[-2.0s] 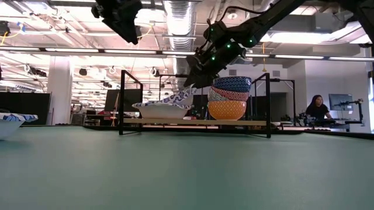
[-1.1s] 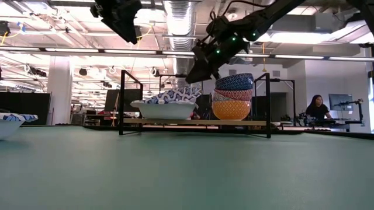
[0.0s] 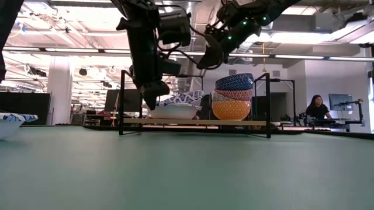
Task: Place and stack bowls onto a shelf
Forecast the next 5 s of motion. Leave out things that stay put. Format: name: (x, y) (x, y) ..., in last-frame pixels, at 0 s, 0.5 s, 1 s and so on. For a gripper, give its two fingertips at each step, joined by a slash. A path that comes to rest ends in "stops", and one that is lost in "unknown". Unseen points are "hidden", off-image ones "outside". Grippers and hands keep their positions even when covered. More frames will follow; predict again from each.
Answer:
white dish with blue patterned rim: (172, 111) (172, 111) (167, 110) (164, 110) (164, 110) (165, 110) (168, 108) (168, 109) (168, 110) (171, 108) (172, 109)
robot's left gripper: (153, 108)/(153, 109) (139, 79)/(140, 81) (135, 46)/(136, 47) (148, 69)/(149, 70) (153, 89)/(153, 89) (152, 93)/(152, 93) (152, 93)/(152, 93) (150, 93)/(150, 93) (144, 70)/(144, 70) (140, 99)/(140, 100) (155, 112)/(155, 113)
robot's right gripper: (198, 68)/(199, 69) (198, 84)/(199, 83) (188, 92)/(188, 92) (189, 76)/(189, 76) (187, 78)/(188, 81) (187, 89)/(189, 90) (187, 91)/(188, 91) (187, 87)/(187, 87) (186, 50)/(190, 55) (179, 87)/(183, 90) (182, 93)/(185, 95)

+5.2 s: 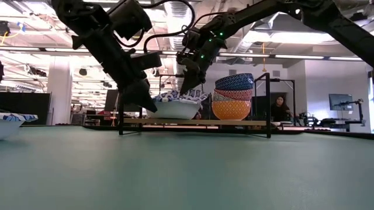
white dish with blue patterned rim: (176, 101) (174, 91) (176, 88) (175, 91) (174, 97) (174, 101) (174, 102) (177, 104) stops
robot's left gripper: (156, 110)/(156, 110) (153, 108)/(154, 108) (152, 99)/(152, 99) (138, 97)/(140, 99) (131, 82)/(134, 86) (130, 73)/(133, 77) (124, 71)/(126, 76) (101, 52)/(105, 56) (99, 46)/(103, 49) (97, 46)/(101, 50) (92, 50)/(96, 53)
robot's right gripper: (182, 93)/(183, 94) (181, 80)/(182, 80) (183, 79)/(183, 79) (179, 79)/(180, 80) (186, 87)/(188, 92) (188, 82)/(189, 88) (168, 83)/(169, 84) (169, 110)/(170, 109) (171, 109)/(171, 109) (167, 103)/(169, 102) (164, 87)/(166, 87)

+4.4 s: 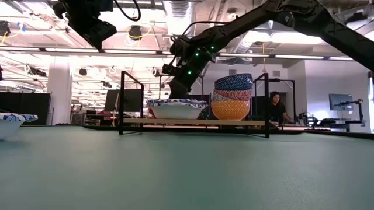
white dish with blue patterned rim: (2, 125) (2, 125) (2, 125) (2, 125) (2, 125) (2, 125) (1, 124) (32, 103) (105, 48) (166, 43) (181, 75)
robot's left gripper: (97, 46)/(102, 49) (94, 49)/(98, 52) (82, 57)/(86, 59) (78, 75)/(81, 76) (47, 100)/(43, 101) (31, 103)/(28, 103) (19, 113)/(1, 114) (2, 122)/(0, 122) (85, 57)/(85, 57) (153, 26)/(154, 26) (165, 69)/(165, 69)
robot's right gripper: (169, 106)/(170, 105) (168, 99)/(170, 98) (162, 58)/(163, 60) (178, 31)/(179, 34) outside/(183, 5) (201, 3)/(200, 8) (200, 9)/(199, 14) (200, 10)/(199, 15) (202, 8)/(201, 13) (232, 4)/(231, 8) (237, 17)/(238, 19)

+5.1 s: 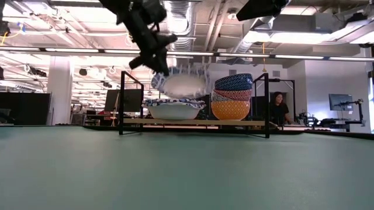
white dish with blue patterned rim: (182, 82) (180, 89) (178, 96) (176, 103) (176, 103) (176, 103) (176, 103) (176, 103) hidden (176, 103) (176, 103)
white dish with blue patterned rim: hidden hidden hidden hidden hidden hidden (109, 101) (171, 77) (175, 63) (172, 54) (174, 80)
robot's left gripper: (166, 75)/(168, 74) (156, 79)/(164, 75) (133, 58)/(135, 55) (17, 54)/outside outside outside (123, 63)/(123, 63) (150, 49)/(150, 49) (154, 46)/(154, 45) (133, 10)/(137, 9) (132, 33)/(136, 32)
robot's right gripper: (237, 17)/(239, 19) (238, 19)/(239, 21) (242, 25)/(243, 26) (241, 13)/(242, 16) (239, 15)/(241, 18) (241, 10)/(242, 13) (226, 39)/(227, 44) (207, 42)/(210, 55) (205, 63)/(205, 64) (196, 43)/(196, 43) (189, 79)/(189, 79)

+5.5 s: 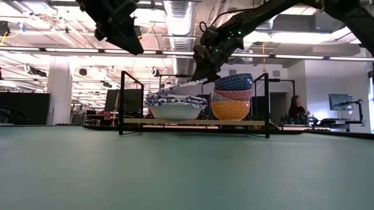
white dish with blue patterned rim: (177, 92) (176, 100) (177, 100) stops
robot's left gripper: (138, 53)/(142, 52) (155, 57)/(158, 55) (169, 91)/(172, 93) (167, 100)/(171, 103) (156, 60)/(160, 59) (129, 14)/(129, 13) (107, 11)/(107, 11) (97, 13)/(97, 13) (95, 28)/(95, 28) (98, 44)/(98, 44) (97, 51)/(97, 51)
robot's right gripper: (192, 83)/(194, 86) (190, 67)/(194, 74) (198, 50)/(200, 55) (227, 16)/(228, 22) (251, 18)/(250, 25) (271, 19)/(269, 24) (287, 15)/(286, 15) (284, 36)/(284, 36) (294, 41)/(294, 41) (294, 52)/(294, 52) (295, 54)/(294, 55)

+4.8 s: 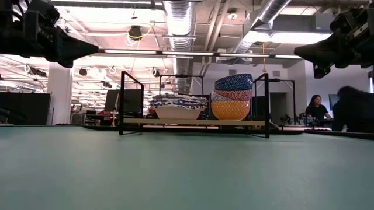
robot's left gripper: (98, 48)/(98, 48) (86, 46)/(86, 46) (78, 45)/(78, 45) stops

